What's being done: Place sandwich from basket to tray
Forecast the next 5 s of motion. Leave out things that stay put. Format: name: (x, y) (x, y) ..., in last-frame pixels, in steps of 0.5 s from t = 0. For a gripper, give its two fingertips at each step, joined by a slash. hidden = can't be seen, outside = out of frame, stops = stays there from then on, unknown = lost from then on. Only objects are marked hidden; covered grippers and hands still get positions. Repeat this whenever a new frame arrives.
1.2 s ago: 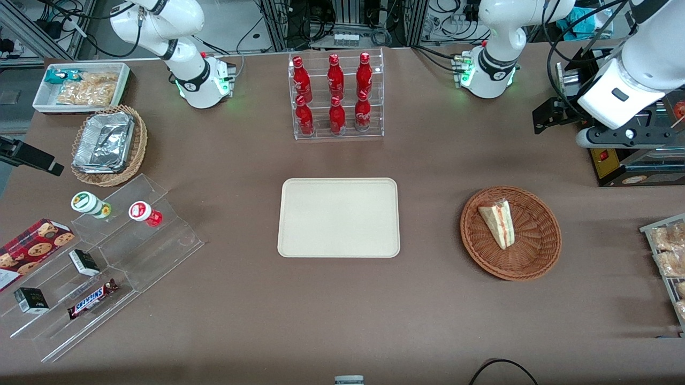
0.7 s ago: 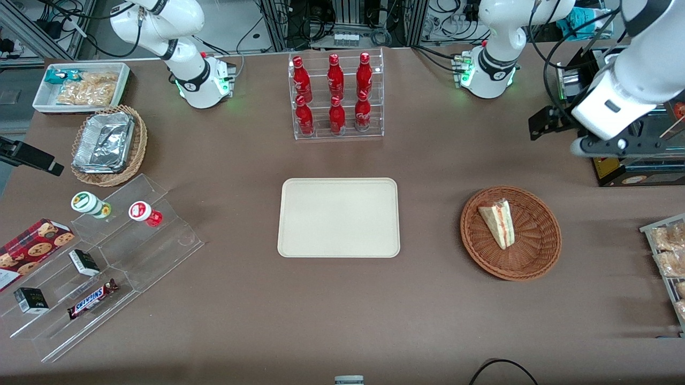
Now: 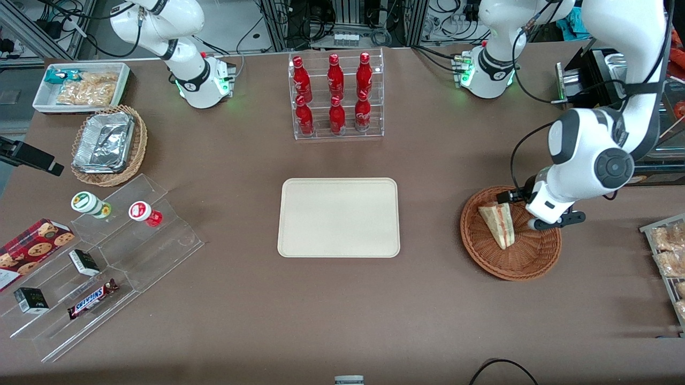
wrapped triangular sandwich: (498, 222) (498, 222) (498, 222) (480, 222) (422, 212) (353, 200) (344, 206) (339, 214) stops
gripper: (501, 200)/(530, 194) (494, 214)/(518, 201) (488, 216)/(507, 206) (488, 213)/(494, 210) (398, 182)/(403, 182) (350, 183)/(354, 183) (336, 193)/(347, 192) (346, 214)/(377, 207) (451, 183)/(489, 175) (535, 129)/(579, 127) (532, 113)/(579, 111)

